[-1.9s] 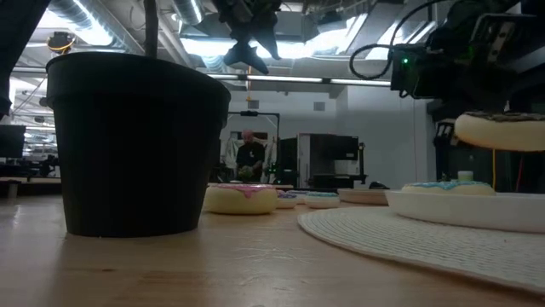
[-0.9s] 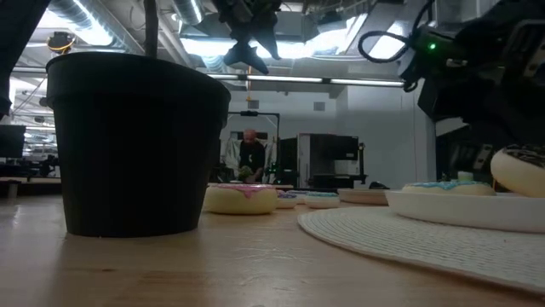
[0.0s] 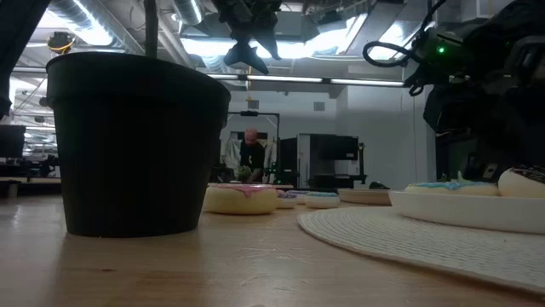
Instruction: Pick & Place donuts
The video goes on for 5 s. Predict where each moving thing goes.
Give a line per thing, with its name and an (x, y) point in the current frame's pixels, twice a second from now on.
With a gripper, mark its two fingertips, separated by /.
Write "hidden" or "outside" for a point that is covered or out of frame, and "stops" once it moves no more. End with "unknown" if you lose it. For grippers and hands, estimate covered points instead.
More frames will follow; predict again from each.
left gripper: (267, 73)/(280, 60) (267, 73)/(280, 60) (263, 67)/(275, 52) (249, 54)/(259, 38) (236, 45)/(244, 30) outside outside (186, 25)/(196, 21) (176, 56)/(195, 54) (158, 89)/(186, 85) (171, 128)/(202, 123)
right gripper: (519, 182)/(540, 177) (505, 182)/(539, 175) (473, 178)/(508, 161) (415, 142)/(430, 113) (365, 91)/(357, 60) (352, 75)/(341, 43) (338, 58)/(326, 26) (328, 42)/(317, 12) (323, 34)/(312, 9) stops

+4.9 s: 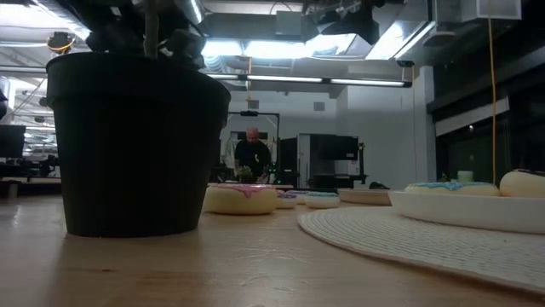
large pink-frosted donut: (240, 199) (240, 199) (240, 199) (240, 199) (240, 199) (243, 191) (245, 184) (240, 156) (235, 136) (240, 111) (250, 83)
left gripper: (167, 122)/(199, 118) (186, 151)/(215, 145) (198, 168)/(226, 159) (207, 186)/(235, 179) (212, 193)/(232, 187) (215, 186)/(231, 181) (218, 180)/(231, 175) (214, 155)/(225, 148) (212, 136)/(223, 129) (221, 113)/(230, 105) (233, 86)/(239, 78)
right gripper: (323, 33)/(312, 9) (323, 34)/(312, 9) (323, 34)/(312, 9) (323, 34)/(312, 9) (323, 34)/(312, 9) (324, 37)/(313, 13) (326, 39)/(315, 17) (331, 49)/(319, 24) (337, 59)/(321, 31) (330, 62)/(313, 35) (313, 60)/(295, 36)

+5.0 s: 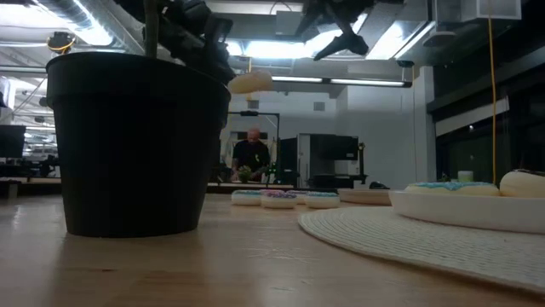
large pink-frosted donut: (250, 83) (250, 70) (250, 70) (272, 62) (277, 58) (283, 53) (288, 55) (313, 57) (361, 63) (420, 89) (463, 125)
left gripper: (233, 86)/(239, 78) (233, 72)/(240, 64) (234, 72)/(241, 63) (255, 64)/(260, 56) (261, 60)/(266, 52) (267, 57)/(271, 49) (269, 60)/(272, 50) (255, 63)/(260, 46) (245, 66)/(250, 45) stops
right gripper: (313, 60)/(295, 36) (306, 61)/(289, 34) (305, 61)/(287, 35) (303, 61)/(286, 35) (302, 59)/(290, 37) (302, 57)/(293, 40) (306, 52)/(300, 43) (325, 51)/(320, 45) (362, 57)/(363, 52) (407, 83)/(414, 77) (442, 117)/(451, 111)

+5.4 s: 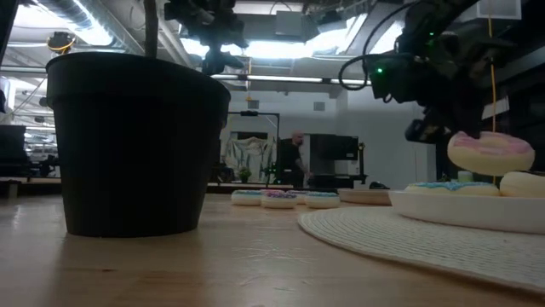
large pink-frosted donut: (490, 153) (493, 168) (500, 180) (497, 185) stops
left gripper: (244, 67)/(248, 46) (247, 66)/(252, 45) (247, 66)/(252, 45) (248, 66)/(253, 44) (248, 65)/(253, 43) (225, 47)/(230, 31) (203, 29)/(206, 20) (175, 27)/(179, 22) (147, 42)/(149, 38) (132, 58)/(134, 54) (128, 77)/(131, 73)
right gripper: (465, 143)/(476, 138) (466, 159)/(479, 154) (472, 172)/(489, 167) (465, 179)/(494, 172) (456, 179)/(506, 169) (401, 134)/(429, 114) (346, 89)/(351, 60) (302, 46)/(303, 22) (291, 28)/(299, 17) (286, 21)/(298, 16) (286, 22)/(298, 17)

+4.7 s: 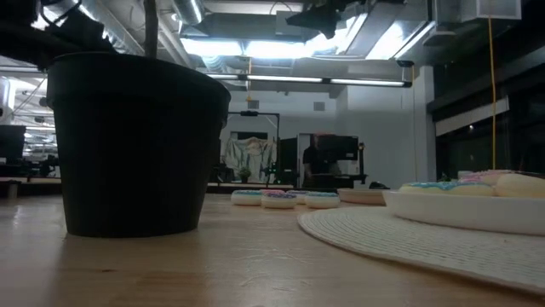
left gripper: (129, 65)/(132, 61) (128, 85)/(131, 81) (128, 88)/(131, 84) stops
right gripper: (286, 21)/(298, 17) (286, 22)/(298, 17) (289, 28)/(301, 13) (300, 46)/(296, 14) (323, 82)/(313, 60) (310, 123)/(296, 110) (279, 171)/(268, 157) (285, 188)/(269, 179) (285, 192)/(272, 186) (284, 195)/(275, 191) (285, 193)/(278, 189)

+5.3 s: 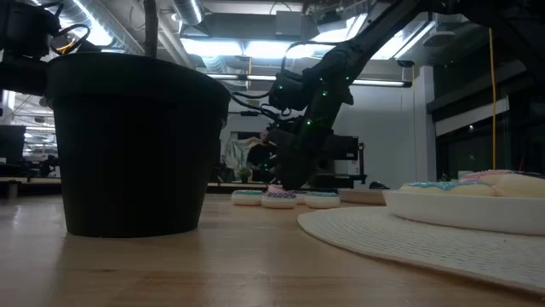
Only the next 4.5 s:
small pink-frosted donut: (280, 192) (305, 183) (338, 176) (347, 170) (359, 161) (372, 155) (389, 165) (403, 177) hidden hidden
right gripper: (287, 191)/(281, 188) (310, 182)/(305, 179) (341, 175)/(337, 171) (352, 169)/(347, 165) (365, 159)/(360, 157) (380, 153)/(374, 152) (398, 164)/(391, 162) (413, 175)/(405, 174) (415, 179)/(405, 178) (418, 183)/(405, 182)

